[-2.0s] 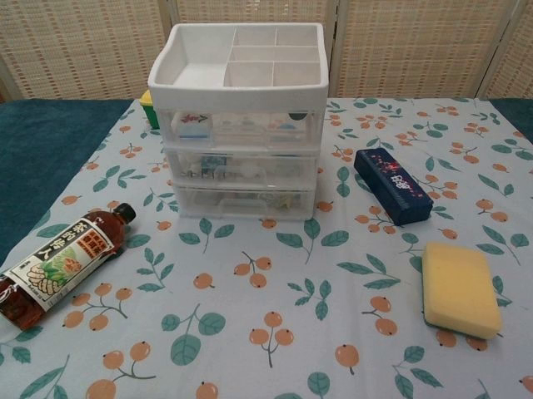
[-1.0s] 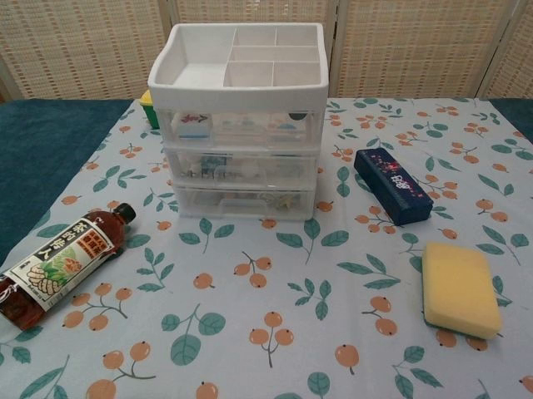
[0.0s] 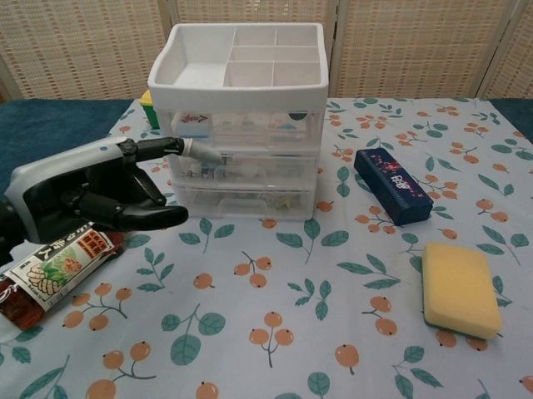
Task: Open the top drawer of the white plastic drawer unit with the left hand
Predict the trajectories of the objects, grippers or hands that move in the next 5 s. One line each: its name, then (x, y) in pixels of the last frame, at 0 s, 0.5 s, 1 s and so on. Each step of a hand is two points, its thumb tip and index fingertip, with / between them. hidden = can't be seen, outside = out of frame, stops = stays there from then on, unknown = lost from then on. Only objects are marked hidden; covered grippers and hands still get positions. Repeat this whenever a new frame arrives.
white plastic drawer unit: (241, 119) (241, 119) (241, 119) (241, 119) (241, 119) (243, 118) (249, 116) stops
clear plastic drawer: (241, 121) (241, 121) (241, 121) (241, 121) (241, 121) (242, 119) (248, 118) stops
white and blue mahjong tile: (195, 126) (195, 126) (195, 126) (195, 126) (195, 126) (197, 124) (203, 123) (205, 122) (205, 126) stops
left robot hand: (186, 214)/(221, 160) (252, 184)/(262, 155) (249, 158)/(251, 142) (247, 153)/(246, 140) (258, 147)/(255, 136) (265, 137)/(262, 130) (270, 131)/(270, 127) (269, 128)/(273, 127) (268, 134)/(274, 132) (265, 142)/(276, 143) (258, 154)/(270, 148)

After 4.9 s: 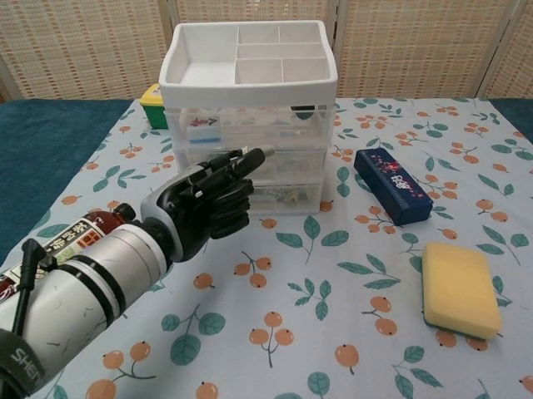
clear plastic drawer: (250, 119) (250, 119) (250, 119) (250, 119) (250, 119) (252, 121) (252, 125) (251, 131) (250, 140) (248, 141) (247, 145)
white and blue mahjong tile: (204, 129) (204, 129) (204, 129) (204, 129) (204, 129) (205, 132) (204, 137) (200, 144) (197, 152) (195, 153) (193, 156)
miniature plunger with wooden handle: (281, 109) (281, 109) (281, 109) (281, 109) (281, 109) (283, 109) (281, 109) (281, 111) (280, 116) (277, 120) (279, 123)
left robot hand: (261, 154)/(273, 150) (244, 154)/(256, 139) (210, 140)/(223, 106) (208, 142)/(219, 106) (210, 153)/(222, 111) (219, 159)/(230, 117) (224, 159)/(233, 126) (222, 160)/(228, 136) (219, 171)/(226, 148) (215, 170)/(222, 148) (211, 175)/(220, 152)

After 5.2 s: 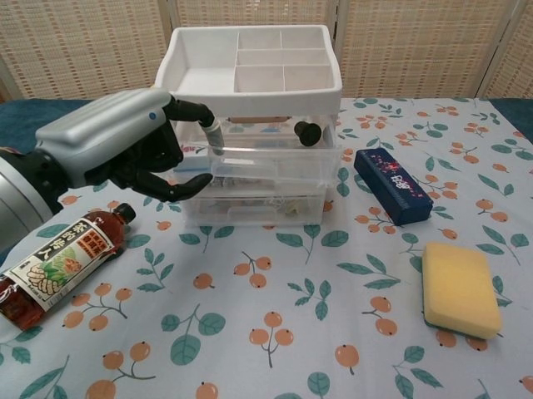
clear plastic drawer: (247, 147) (248, 148) (248, 152) (245, 162) (243, 172) (242, 176) stops
white and blue mahjong tile: (192, 158) (193, 159) (193, 163) (187, 173) (182, 182) stops
miniature plunger with wooden handle: (280, 125) (279, 125) (278, 127) (279, 132) (278, 147) (276, 159) stops
left robot hand: (210, 177)/(219, 153) (220, 178)/(239, 139) (233, 184)/(248, 151) (233, 195)/(245, 171) (224, 194)/(239, 169) (209, 165)/(225, 139) (199, 141)/(223, 106) (202, 159)/(247, 112) (195, 166)/(255, 126) (179, 166)/(246, 133) (173, 173)/(243, 145)

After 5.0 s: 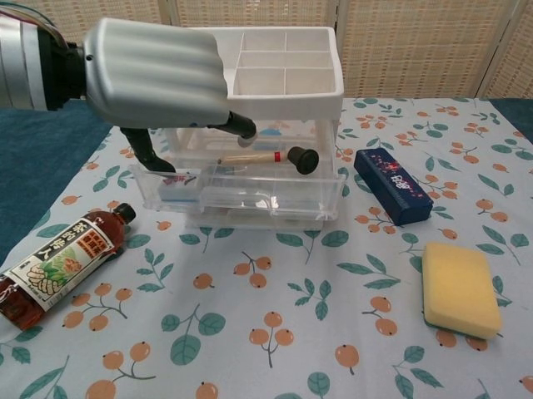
white and blue mahjong tile: (180, 185) (182, 187) (192, 185) (192, 185) (200, 185) (208, 184) (210, 184) (218, 188) (236, 185) (236, 188) (236, 190)
left robot hand: (173, 173)/(243, 145) (185, 175)/(257, 151) (212, 166)/(283, 134) (184, 174)/(258, 147) (203, 175)/(277, 147) (230, 161)/(303, 126) (190, 170)/(266, 142) (196, 180)/(272, 157) (219, 167)/(294, 136) (199, 182)/(277, 156) (203, 191)/(277, 169)

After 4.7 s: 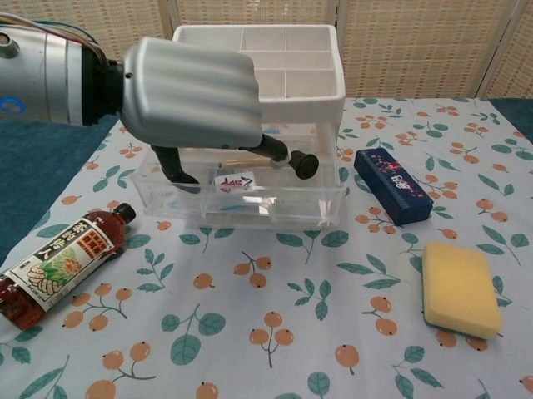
white and blue mahjong tile: (236, 190) (236, 190) (236, 190) (240, 191) (244, 192) (248, 189) (254, 179) (214, 124) (126, 91) (58, 117) (67, 166)
left robot hand: (198, 190)/(277, 165) (206, 191)/(277, 171) (210, 191)/(270, 175) (217, 193)/(269, 177) (223, 196)/(268, 179) (227, 196)/(268, 177) (233, 190)/(272, 163) (194, 140)/(228, 103) (111, 111)/(136, 70) (48, 135)/(67, 99) (57, 180)/(74, 151)

